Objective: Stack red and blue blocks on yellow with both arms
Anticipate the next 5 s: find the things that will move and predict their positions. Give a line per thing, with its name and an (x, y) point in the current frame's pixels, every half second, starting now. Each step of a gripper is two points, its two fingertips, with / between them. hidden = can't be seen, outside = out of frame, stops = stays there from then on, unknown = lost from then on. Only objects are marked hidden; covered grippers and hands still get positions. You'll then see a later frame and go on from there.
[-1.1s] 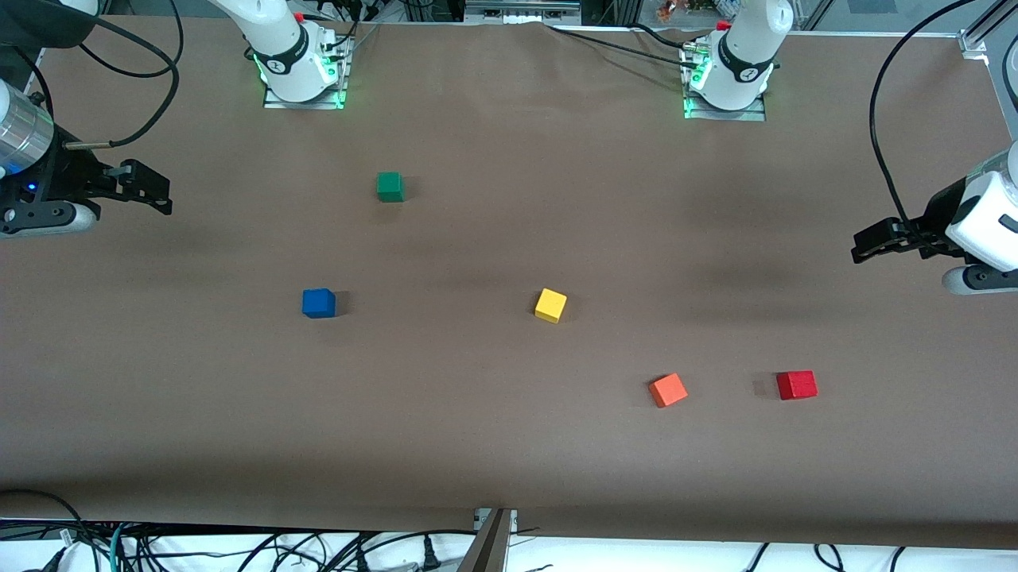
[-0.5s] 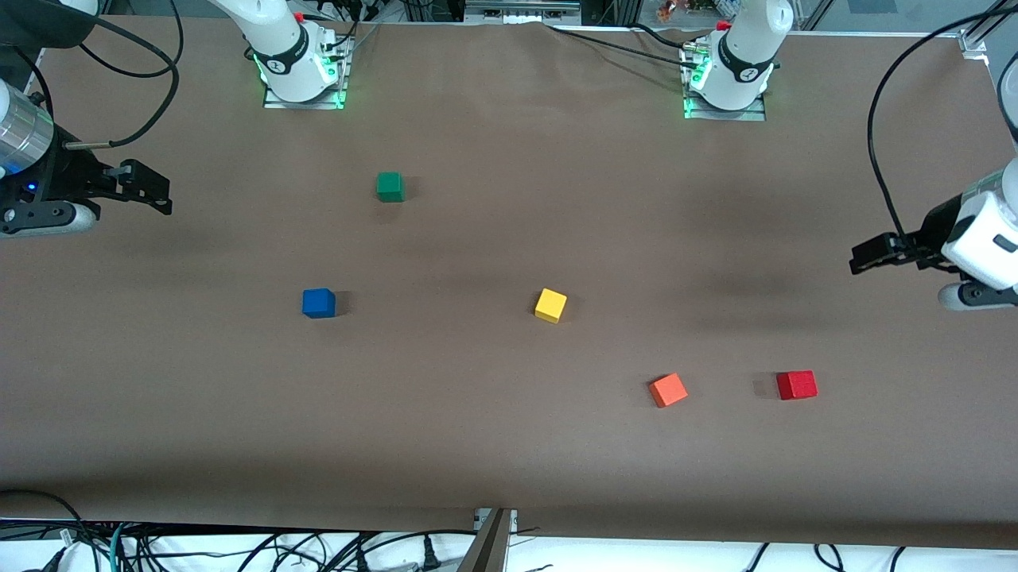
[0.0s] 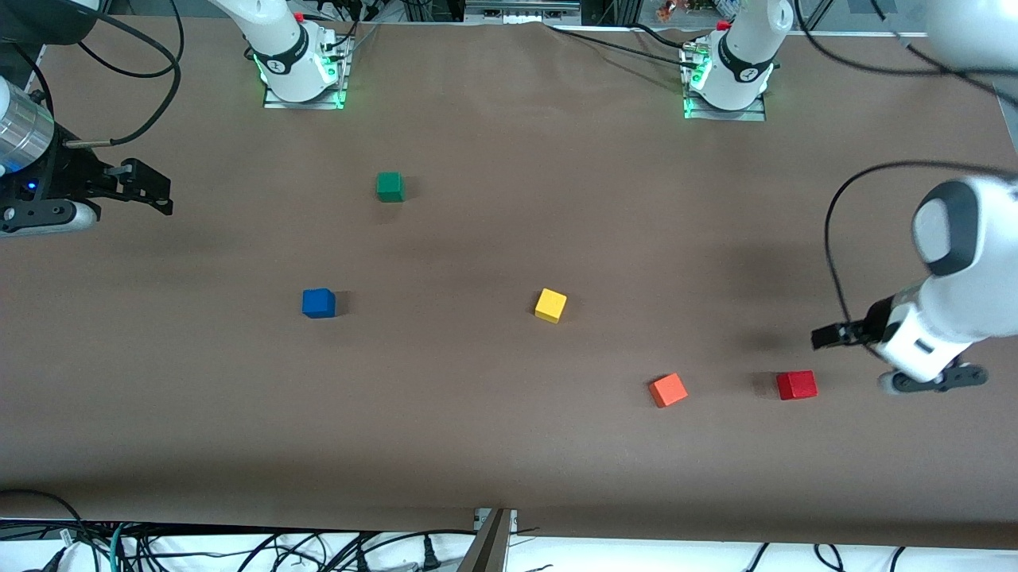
red block: (797, 384) (797, 384) (797, 384) (773, 386) (731, 388) (642, 356) hidden (550, 300) stops
blue block: (318, 302) (318, 302) (318, 302) (318, 302) (318, 302) (315, 303) (313, 308) (292, 312) (306, 314) (337, 311) (381, 305)
robot's left gripper: (815, 344)/(865, 339) (782, 388)/(825, 383) (785, 391)/(826, 385) (790, 390)/(814, 387) (724, 390)/(751, 391) (616, 350)/(644, 352) (553, 314)/(580, 316) (536, 296)/(561, 303) (536, 295)/(561, 302) (533, 298)/(572, 308) (636, 331)/(692, 330)
robot's right gripper: (102, 215)/(167, 210) (118, 232)/(181, 227) (179, 287)/(233, 281) (259, 330)/(305, 327) (287, 319)/(330, 317) (295, 301)/(325, 300) (296, 305)/(320, 304) (273, 309)/(300, 307) (290, 305)/(319, 305) (305, 310)/(333, 312) (348, 298)/(376, 303)

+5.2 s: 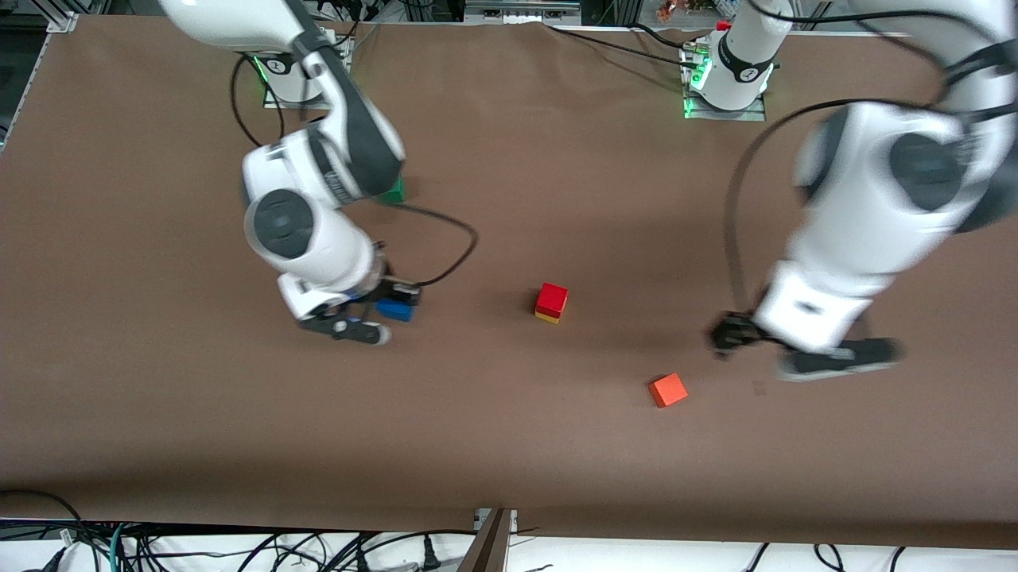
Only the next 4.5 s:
blue block: (394, 304) (512, 296) (555, 296) stops
robot's left gripper: (716, 352)/(774, 344) (829, 337)/(886, 318) (858, 305)/(915, 294) (844, 272)/(902, 261) stops
robot's right gripper: (381, 295)/(409, 301) (515, 281)/(541, 288) (544, 285)/(570, 290) (542, 286)/(568, 291) (541, 286)/(568, 291) (529, 285)/(573, 294) (497, 294)/(544, 307) (333, 285)/(386, 297) (189, 210)/(247, 213) (162, 201)/(220, 202)

